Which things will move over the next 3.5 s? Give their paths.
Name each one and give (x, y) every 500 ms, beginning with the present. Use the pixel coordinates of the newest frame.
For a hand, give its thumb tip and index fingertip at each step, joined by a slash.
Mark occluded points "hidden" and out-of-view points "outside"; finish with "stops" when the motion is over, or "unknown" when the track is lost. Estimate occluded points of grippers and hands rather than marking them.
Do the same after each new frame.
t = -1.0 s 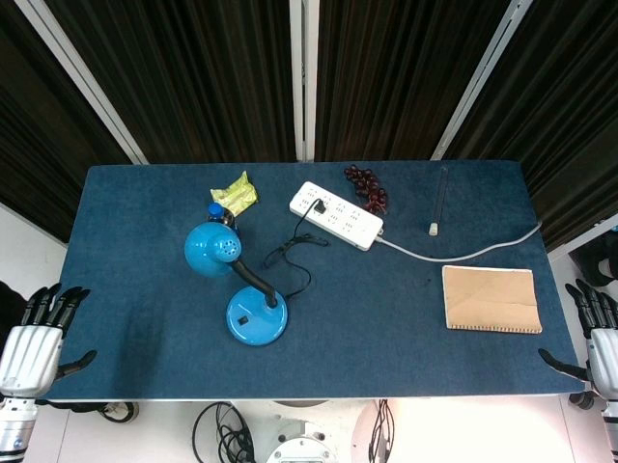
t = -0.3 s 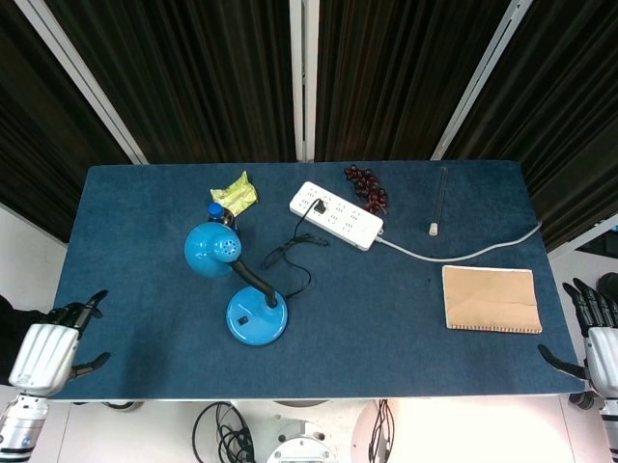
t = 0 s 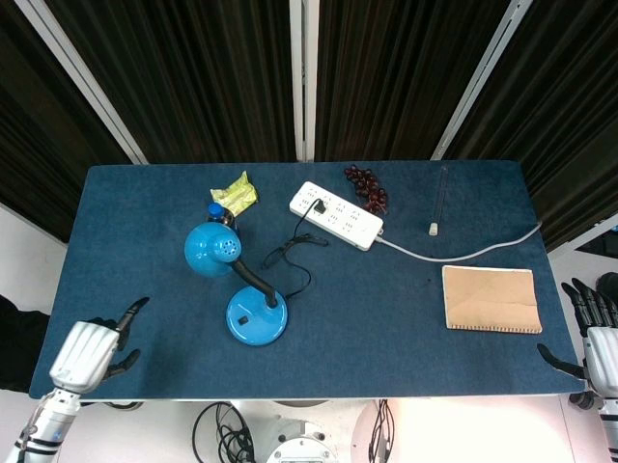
left robot hand: (138, 351)/(148, 298) (211, 354)/(236, 314) (217, 350)/(244, 313) (217, 352)/(245, 318) (217, 352)/(244, 320) (219, 351)/(244, 320) (206, 341)/(227, 308) (188, 326)/(201, 290)

